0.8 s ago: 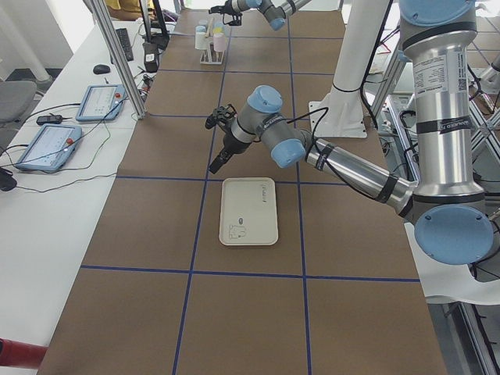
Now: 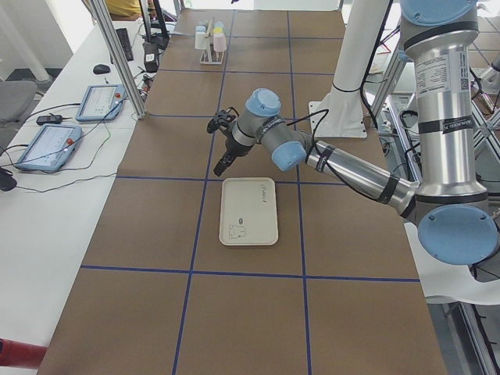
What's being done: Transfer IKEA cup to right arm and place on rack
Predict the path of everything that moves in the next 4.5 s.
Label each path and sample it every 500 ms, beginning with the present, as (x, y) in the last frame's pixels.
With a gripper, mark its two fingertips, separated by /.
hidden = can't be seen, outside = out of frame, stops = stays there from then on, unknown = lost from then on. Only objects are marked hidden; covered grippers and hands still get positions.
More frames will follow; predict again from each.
robot's left gripper: (218, 174)/(232, 158) (221, 202)/(232, 183) (220, 246)/(232, 224) (245, 286)/(252, 257) (265, 285)/(269, 255) (254, 279)/(259, 250) (246, 274)/(253, 246) stops
robot's right gripper: (232, 3)/outside (248, 2)/outside outside (257, 1)/outside (254, 6)/outside (254, 7)/outside (255, 7)/(256, 0) (256, 7)/outside stops

